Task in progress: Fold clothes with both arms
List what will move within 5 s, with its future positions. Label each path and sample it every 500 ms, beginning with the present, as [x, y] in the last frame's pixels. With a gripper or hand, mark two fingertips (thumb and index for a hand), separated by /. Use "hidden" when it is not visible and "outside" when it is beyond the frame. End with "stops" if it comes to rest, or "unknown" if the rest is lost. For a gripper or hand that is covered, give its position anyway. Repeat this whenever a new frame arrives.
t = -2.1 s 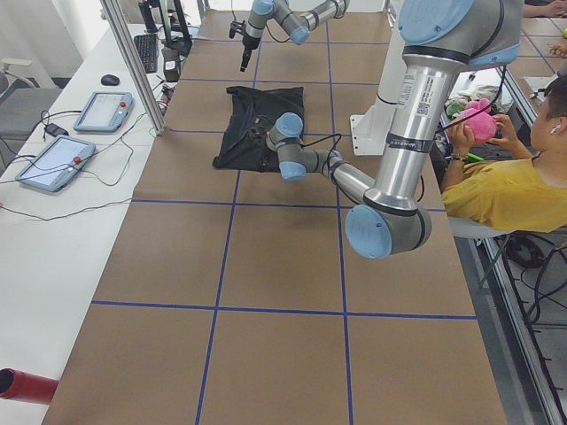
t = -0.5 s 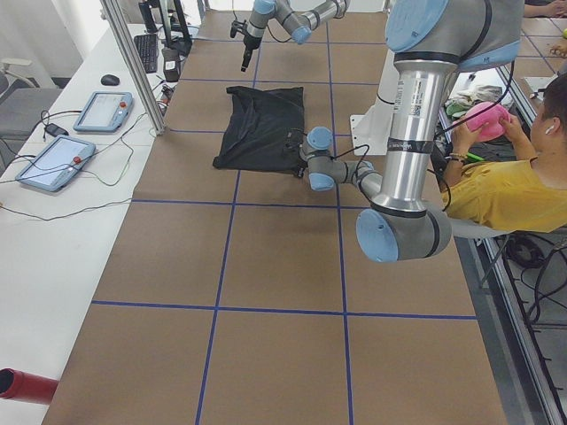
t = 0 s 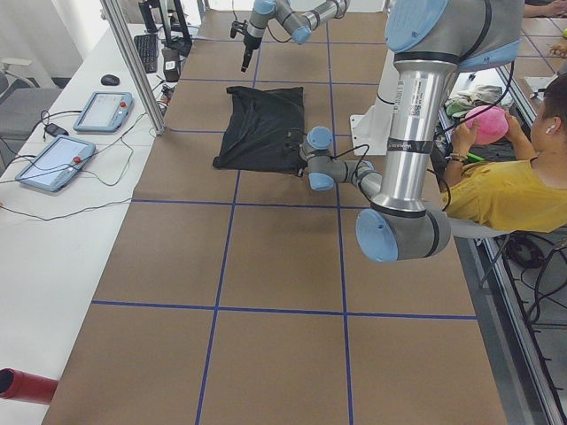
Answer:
black garment: [263, 130] [263, 130] [258, 140] [253, 151] [248, 158] [243, 161] [238, 165] stops
hand on the left: [477, 123]/[465, 120] [477, 122]/[464, 119] [478, 124]/[465, 120] [478, 126]/[466, 121] [477, 125]/[465, 121] [474, 123]/[462, 120] [471, 120]/[459, 119] [476, 122]/[462, 118] [483, 125]/[467, 118] [490, 128]/[473, 118] [479, 124]/[466, 118]
hand on the right: [505, 129]/[506, 112] [504, 129]/[504, 112] [503, 126]/[504, 111] [501, 123]/[503, 109] [499, 124]/[503, 109] [496, 130]/[502, 110] [493, 136]/[501, 110] [492, 136]/[501, 110] [493, 133]/[503, 110] [494, 129]/[504, 109] [492, 135]/[502, 109]
robot's left gripper: [297, 170]/[298, 166] [297, 167]/[297, 167] [284, 174]/[284, 173] [233, 199]/[233, 199] [180, 198]/[180, 197] [168, 195]/[173, 191] [171, 205]/[188, 191] [176, 207]/[193, 191] stops
robot's right gripper: [243, 72]/[246, 61] [244, 72]/[246, 61] [246, 76]/[248, 65] [249, 80]/[251, 68] [252, 83]/[253, 72] [254, 88]/[255, 78] [249, 105]/[251, 94] [259, 125]/[256, 112] [267, 131]/[256, 117] [269, 136]/[258, 123] [270, 141]/[260, 130]

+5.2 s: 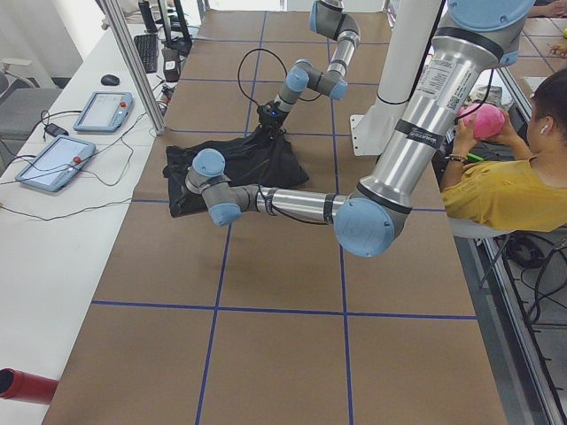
black garment: [237, 166] [237, 166] [237, 166] [238, 163] [245, 155] stops
hand on the left: [474, 122]/[462, 118] [480, 124]/[466, 117] [486, 125]/[470, 116] [487, 126]/[470, 116] [476, 123]/[464, 118] [477, 125]/[467, 118] [479, 127]/[472, 119] [479, 128]/[469, 121] [479, 132]/[468, 121] stops
hand on the right: [492, 137]/[501, 109] [492, 137]/[502, 109] [493, 136]/[503, 109] [493, 136]/[503, 109] [493, 138]/[502, 109] [492, 135]/[503, 110] [491, 132]/[504, 112] [498, 133]/[501, 114] [494, 135]/[497, 115] [489, 137]/[492, 116] [487, 135]/[491, 116]
robot's left gripper: [178, 210]/[195, 194] [179, 212]/[196, 196] [179, 212]/[196, 196] [180, 212]/[196, 196] [180, 211]/[196, 194] [180, 210]/[196, 193] [192, 193]/[205, 175] [246, 170]/[251, 150] [279, 169]/[279, 148] [299, 169]/[298, 149] [308, 170]/[305, 152]
robot's right gripper: [268, 141]/[261, 133] [267, 140]/[262, 135] [267, 139]/[267, 139] [261, 132]/[261, 132] [271, 116]/[271, 116] [285, 120]/[281, 115] [268, 107]/[263, 95] [264, 100]/[263, 90] stops

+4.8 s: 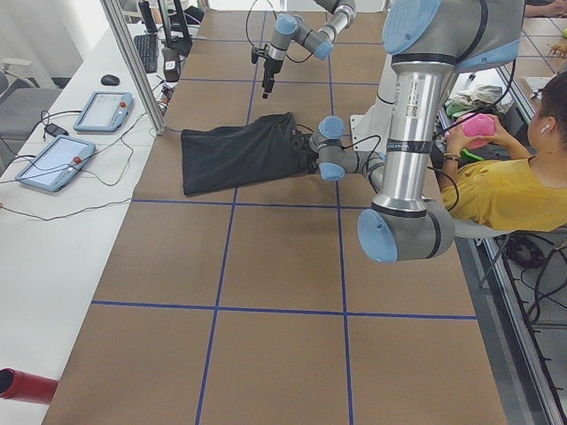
black garment: [245, 155] [245, 155] [245, 155] [250, 155] [255, 156] [259, 156] [263, 157] stops
pink plush toy: [478, 129] [475, 129] [478, 130] [479, 126] [480, 121] [481, 117] stops
hand on the left: [479, 137]/[467, 120] [469, 129]/[459, 120] [466, 128]/[457, 122] [469, 128]/[457, 120] [473, 128]/[458, 116] stops
hand on the right: [485, 138]/[490, 116] [489, 131]/[492, 117] [493, 137]/[496, 118] [495, 135]/[498, 115] [496, 132]/[500, 112] [496, 131]/[502, 111] stops
robot's left gripper: [306, 169]/[304, 150] [307, 171]/[305, 155] [309, 171]/[307, 158] [309, 164]/[309, 162] [318, 157]/[318, 155] [332, 157]/[332, 156] stops
robot's right gripper: [265, 99]/[264, 89] [265, 99]/[264, 89] [265, 99]/[264, 89] [265, 99]/[264, 89] [267, 96]/[266, 86] [282, 99]/[280, 90] [292, 109]/[291, 101] [295, 125]/[299, 117] [297, 129]/[301, 120] [300, 131]/[304, 122] [303, 131]/[305, 126]

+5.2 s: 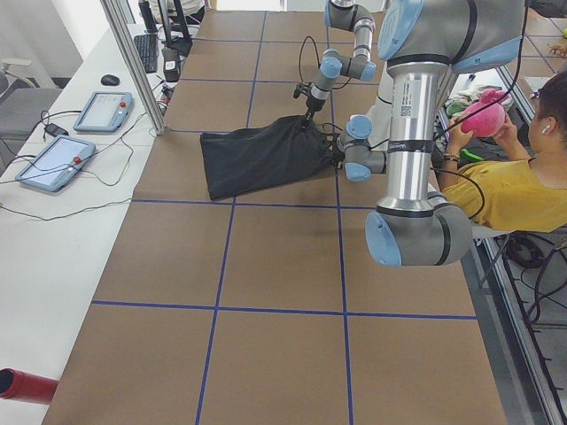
black garment: [264, 157] [264, 157] [266, 155] [272, 150] [277, 146] [281, 141] [285, 137] [282, 136] [276, 137] [272, 140] [270, 141]
pink plush toy: [483, 115] [481, 116] [480, 117] [481, 118] [478, 122] [471, 128] [464, 134] [470, 131] [481, 125] [490, 128] [484, 128]
hand on the left: [472, 132]/[456, 118] [471, 128]/[456, 118] [470, 125]/[456, 117] [471, 126]/[458, 116] [472, 127]/[460, 115] outside outside outside [472, 123]/[461, 120] [477, 129]/[477, 113] [473, 134]/[473, 117]
hand on the right: [495, 131]/[505, 113] [493, 132]/[503, 118] [492, 133]/[502, 121] [493, 135]/[502, 119] [489, 136]/[496, 119] [479, 135]/[483, 121] [469, 135]/[469, 122] [475, 137]/[479, 126] [488, 141]/[498, 131] [493, 145]/[504, 136] [490, 142]/[499, 134]
robot's left gripper: [332, 161]/[332, 160] [332, 161]/[332, 160] [332, 160]/[332, 158] [333, 147]/[333, 145] [339, 130]/[339, 128] [339, 124]/[339, 123] [321, 122]/[321, 121] [297, 116]/[297, 115] [270, 125]/[271, 124] [257, 141]/[257, 140] [252, 152]/[252, 151]
robot's right gripper: [302, 132]/[305, 126] [302, 130]/[303, 128] [299, 127]/[299, 127] [298, 118]/[299, 118] [328, 99]/[328, 99] [331, 91]/[332, 91] [311, 92]/[311, 92] [292, 95]/[292, 95] [276, 100]/[276, 100] [259, 112]/[259, 112] [250, 117]/[251, 117]

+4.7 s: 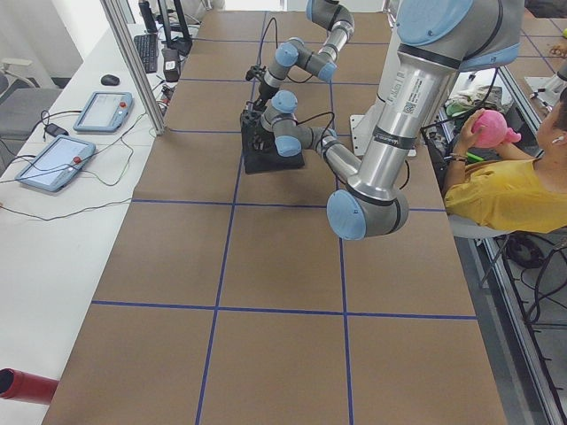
pink plush toy: [492, 129] [481, 128] [471, 127] [464, 126] [465, 127] [471, 124] [529, 91] [485, 120] [480, 124] [479, 124] [488, 123]
hand on the left: [479, 132]/[483, 111] [471, 135]/[468, 119] [462, 139]/[454, 128] [456, 142]/[443, 135] [456, 142]/[444, 135] [456, 142]/[444, 135] [460, 136]/[451, 129] [465, 143]/[454, 135] outside outside outside
hand on the right: [494, 146]/[505, 137] [488, 141]/[497, 132] [482, 135]/[489, 127] [478, 131]/[483, 124] [479, 132]/[485, 126] [481, 132]/[486, 127] outside [496, 129]/[504, 115] [493, 127]/[500, 115] [489, 125]/[495, 114] [496, 124]/[501, 112]
robot's left gripper: [254, 146]/[254, 144] [251, 154]/[251, 153] [245, 154]/[246, 149] [235, 162]/[242, 145] [233, 168]/[242, 150] [233, 169]/[242, 151] [233, 169]/[242, 150] [234, 168]/[242, 149] [237, 168]/[246, 150] [231, 178]/[241, 161] [212, 229]/[222, 209]
robot's right gripper: [255, 115]/[255, 115] [250, 117]/[250, 117] [240, 117]/[242, 114] [240, 115]/[248, 106] [265, 133]/[270, 122] [256, 125]/[256, 124] [237, 125]/[237, 125] [220, 122]/[220, 122] [212, 114]/[212, 113] [213, 106]/[217, 95] [229, 72]/[230, 62]

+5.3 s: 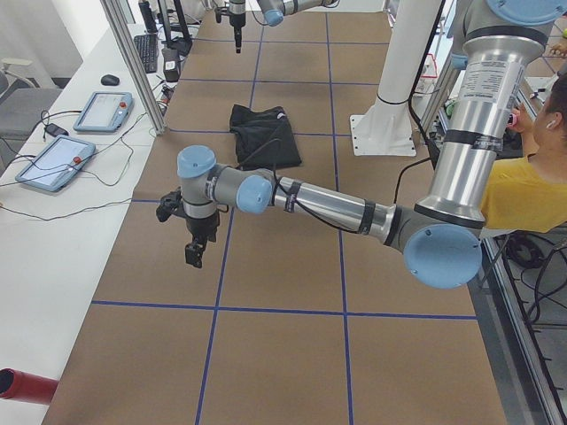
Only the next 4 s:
pink plush toy: [503, 120] [496, 121] [488, 123] [481, 125] [481, 125] [478, 127] [475, 129] stops
hand on the left: outside outside outside [474, 132]/[459, 119] [476, 132]/[459, 119] [469, 137]/[456, 125] [462, 142]/[453, 129] stops
hand on the right: [509, 125]/[516, 108] outside outside outside outside outside [487, 131]/[493, 123] [492, 133]/[496, 124] [496, 135]/[500, 126]
robot's left gripper: [200, 274]/[214, 250] [240, 313]/[250, 282] [256, 314]/[264, 283] [251, 307]/[260, 275] [253, 308]/[262, 277] [254, 309]/[263, 278] [259, 315]/[267, 283] [269, 321]/[275, 289] [274, 329]/[279, 296]
robot's right gripper: [242, 50]/[241, 41] [264, 29]/[262, 21] [287, 17]/[285, 10] [294, 7]/outside [291, 3]/outside [291, 6]/outside stops

